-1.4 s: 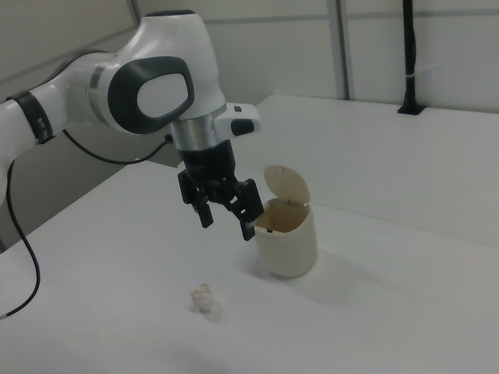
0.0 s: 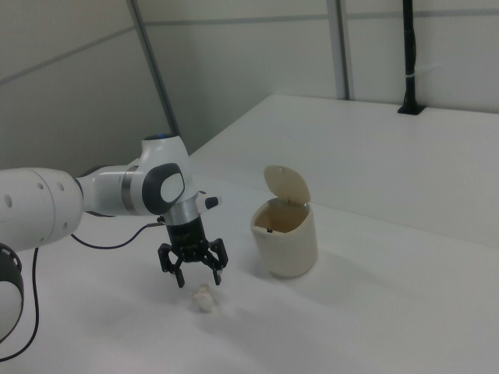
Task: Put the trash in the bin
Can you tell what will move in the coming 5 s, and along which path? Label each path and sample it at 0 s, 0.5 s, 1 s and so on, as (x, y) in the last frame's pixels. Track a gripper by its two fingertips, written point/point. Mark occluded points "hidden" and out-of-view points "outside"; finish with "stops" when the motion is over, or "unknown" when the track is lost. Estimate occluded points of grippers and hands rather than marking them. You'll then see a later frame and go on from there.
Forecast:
crumpled white paper: (203, 298) (207, 292) (225, 258) (253, 200) hidden hidden hidden hidden hidden hidden hidden
gripper: (217, 283)/(183, 285) (217, 301)/(195, 304) (233, 254)/(221, 257) (269, 203)/(258, 204) (285, 210)/(260, 208) (254, 232)/(223, 223) (228, 225)/(196, 214) (228, 223)/(195, 211) (229, 225)/(195, 213) stops

